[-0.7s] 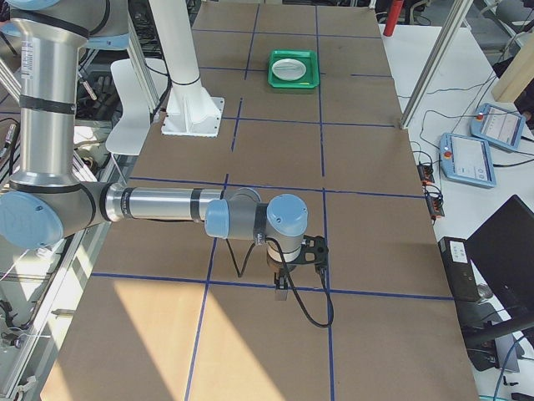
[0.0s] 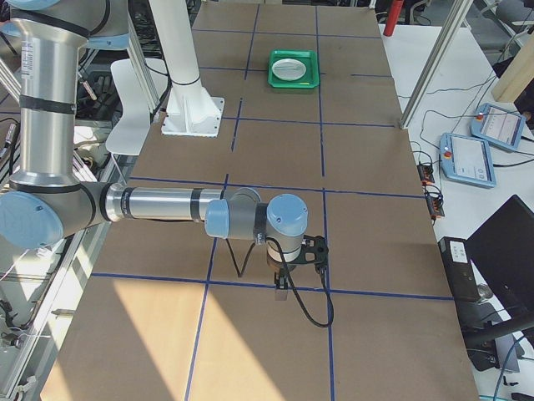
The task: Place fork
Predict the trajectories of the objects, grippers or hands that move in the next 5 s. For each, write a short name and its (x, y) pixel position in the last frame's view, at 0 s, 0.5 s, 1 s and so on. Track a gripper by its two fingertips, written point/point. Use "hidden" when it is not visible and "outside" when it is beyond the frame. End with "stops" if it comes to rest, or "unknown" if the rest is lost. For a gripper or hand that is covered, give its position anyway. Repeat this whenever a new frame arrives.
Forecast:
small pale fork: (289, 68) (289, 68) (289, 68) (289, 68) (289, 68) (289, 68) (289, 68) (289, 68) (289, 67) (292, 61) (295, 54)
right gripper: outside outside (298, 23)/(298, 19) (295, 41)/(295, 38) (291, 61)/(291, 57) (289, 69)/(289, 66) (288, 70)/(288, 67) (287, 70)/(287, 67) (287, 68)/(287, 67) (290, 61)/(290, 60) (293, 55)/(293, 53)

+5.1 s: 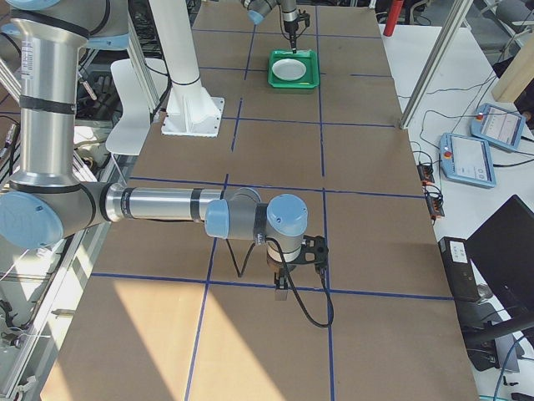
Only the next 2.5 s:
small pale fork: (295, 53) (296, 45) (296, 38) hidden hidden hidden
right gripper: (294, 53)/(294, 52) (294, 46)/(294, 44) (294, 38)/(294, 37) outside outside outside

